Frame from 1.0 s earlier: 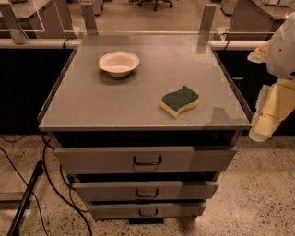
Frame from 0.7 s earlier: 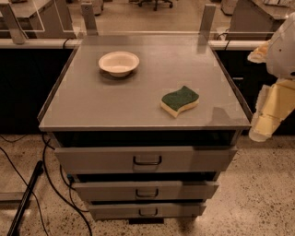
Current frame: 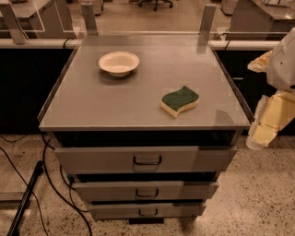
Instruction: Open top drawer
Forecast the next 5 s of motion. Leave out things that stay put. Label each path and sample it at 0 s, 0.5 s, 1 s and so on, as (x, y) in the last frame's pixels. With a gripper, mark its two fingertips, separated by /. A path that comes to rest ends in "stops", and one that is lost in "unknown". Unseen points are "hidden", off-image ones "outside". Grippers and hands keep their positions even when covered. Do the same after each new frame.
robot gripper with yellow fingers: (249, 67)/(253, 147) (244, 83)/(247, 161) (237, 101)/(241, 177) (232, 113)/(235, 187) (230, 118)/(233, 191) (226, 136)/(225, 204) (224, 142)/(222, 210) (223, 144)/(220, 211) (219, 143)/(216, 211) (216, 140)/(212, 208) (212, 138)/(207, 204)

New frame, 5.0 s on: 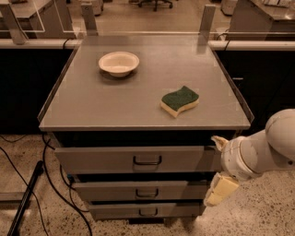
gray drawer with black handle: (146, 159) (146, 159) (146, 159) (146, 159) (146, 159) (146, 159) (146, 159) (146, 160) (146, 163) (145, 166) (145, 170)
robot gripper with yellow fingers: (212, 138)/(207, 204) (208, 136)/(204, 198) (203, 135)/(199, 193) (198, 135)/(195, 190) (196, 135)/(194, 189) (197, 137)/(195, 190) (198, 139)/(196, 190) (199, 140)/(198, 192) (200, 144)/(201, 197) (201, 149)/(204, 203) (203, 156)/(209, 210)

